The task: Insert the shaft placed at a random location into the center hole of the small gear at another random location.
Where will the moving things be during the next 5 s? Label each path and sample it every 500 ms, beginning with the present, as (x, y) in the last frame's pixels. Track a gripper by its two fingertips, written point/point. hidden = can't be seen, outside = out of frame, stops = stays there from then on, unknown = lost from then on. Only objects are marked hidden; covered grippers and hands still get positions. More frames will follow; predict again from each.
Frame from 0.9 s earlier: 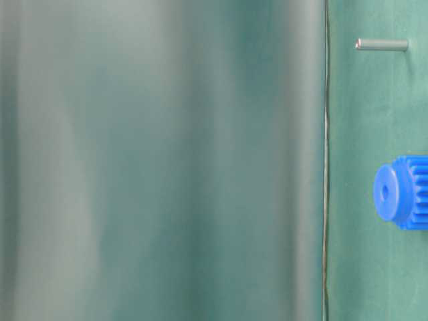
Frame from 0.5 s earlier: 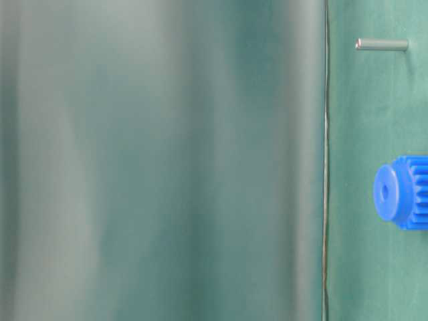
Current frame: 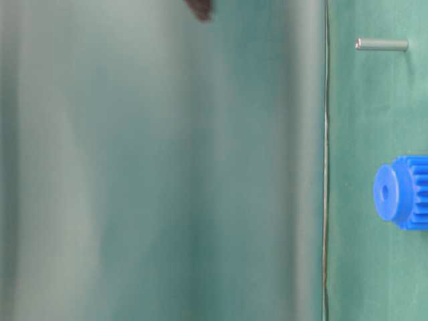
silver metal shaft: (382, 45) (382, 45) (382, 45) (382, 45) (382, 45) (340, 49) (332, 77) (338, 130) (345, 186) (349, 198) (365, 196)
black robot gripper: (208, 19)/(202, 19) (329, 46)/(312, 45) (363, 51)/(346, 46) (362, 52)/(355, 51) (361, 53)/(356, 52) (319, 57)/(314, 56) (310, 85)/(306, 84) (314, 140)/(310, 137) (319, 195)/(316, 192) (322, 208)/(319, 204) (340, 205)/(337, 202)

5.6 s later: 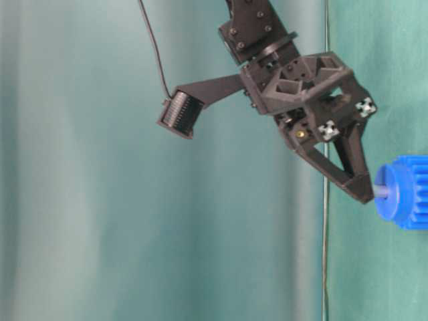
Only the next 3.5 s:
silver metal shaft: (388, 192) (397, 191) (402, 191) stops
black robot gripper: (368, 201)/(364, 198) (377, 201)/(373, 198) (380, 204)/(373, 198) (373, 212)/(359, 199) (333, 196)/(321, 186) (283, 172)/(277, 168) (263, 106)/(253, 105) (259, 77)/(249, 80)

